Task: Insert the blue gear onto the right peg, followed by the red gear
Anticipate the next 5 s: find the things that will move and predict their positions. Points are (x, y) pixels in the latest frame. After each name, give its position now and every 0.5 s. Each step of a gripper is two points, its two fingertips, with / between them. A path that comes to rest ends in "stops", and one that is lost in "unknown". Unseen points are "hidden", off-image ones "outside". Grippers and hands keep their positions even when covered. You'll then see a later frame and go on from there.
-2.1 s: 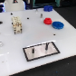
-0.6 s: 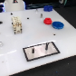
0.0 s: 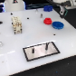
blue gear: (58, 25) (58, 25) (58, 25) (58, 25) (58, 25) (58, 25) (58, 25) (59, 25) (62, 24) (63, 21) (62, 20)
gripper: (62, 18)/outside (54, 27)/(71, 26) (52, 29)/(68, 28) (51, 30)/(68, 29) (51, 30)/(66, 29) (50, 30)/(66, 28) (49, 30)/(65, 29) (51, 30)/(64, 29) (54, 29)/(64, 28) (55, 23)/(67, 22) (52, 21)/(66, 20)

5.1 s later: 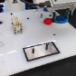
blue gear: (61, 19) (58, 23) (56, 31) (53, 38) (49, 42) (48, 44) (48, 45) (47, 47) (47, 48) stops
gripper: (51, 21)/(65, 20) (47, 25)/(62, 24) (43, 34)/(60, 32) (38, 43)/(56, 41) (34, 47)/(52, 45) (34, 49)/(51, 47) (33, 50)/(50, 48) (33, 53)/(50, 51) (33, 54)/(49, 52) (33, 54)/(49, 52) (31, 51)/(55, 48)

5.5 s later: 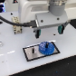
red gear: hidden (48, 21) (48, 21) (48, 21) (48, 21) (48, 21) (49, 21) (51, 19) (53, 13) (54, 11) (56, 11)
gripper: (32, 38)/(56, 35) (31, 28)/(53, 26) (33, 22)/(51, 20) (38, 20)/(55, 19) (39, 23)/(55, 21) (38, 27)/(53, 25) (40, 26)/(52, 25) (44, 24)/(51, 23) (47, 16)/(55, 15) (46, 13)/(55, 12) (47, 11)/(57, 11)

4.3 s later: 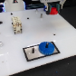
red gear: (54, 11) (55, 10) (57, 13) (57, 19) (56, 28) (55, 36) (52, 41) (50, 43) (50, 43) (51, 41) (53, 39)
gripper: (46, 14)/(55, 13) (47, 11)/(57, 11) (48, 13)/(59, 12) (49, 19)/(61, 18) (47, 30)/(60, 28) (44, 40)/(57, 39) (39, 47)/(52, 45) (38, 48)/(50, 47) (38, 48)/(50, 47) (38, 48)/(50, 46) (42, 44)/(54, 42)

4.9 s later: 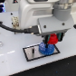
red gear: (53, 39) (52, 41) (51, 43) (50, 44) (50, 43) (50, 43) (51, 41) (51, 41) (50, 42) (50, 44) (50, 43)
gripper: (42, 44)/(54, 42) (40, 47)/(52, 45) (38, 49)/(50, 47) (38, 48)/(51, 47) (39, 46)/(52, 45) (38, 49)/(51, 47) (39, 47)/(52, 46) (39, 44)/(52, 43) (38, 49)/(50, 47) (38, 49)/(50, 47) (40, 44)/(52, 43)

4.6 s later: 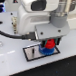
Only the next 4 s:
red gear: (50, 44) (50, 43) (50, 42) (50, 42) (49, 42) (49, 43) (48, 45) (48, 47) (48, 47)
gripper: (38, 48)/(51, 47) (40, 44)/(52, 42) (39, 46)/(51, 45) (38, 47)/(50, 46) (38, 47)/(50, 46) (37, 48)/(50, 47) (36, 50)/(49, 49) (36, 53)/(48, 52) (35, 53)/(49, 51)

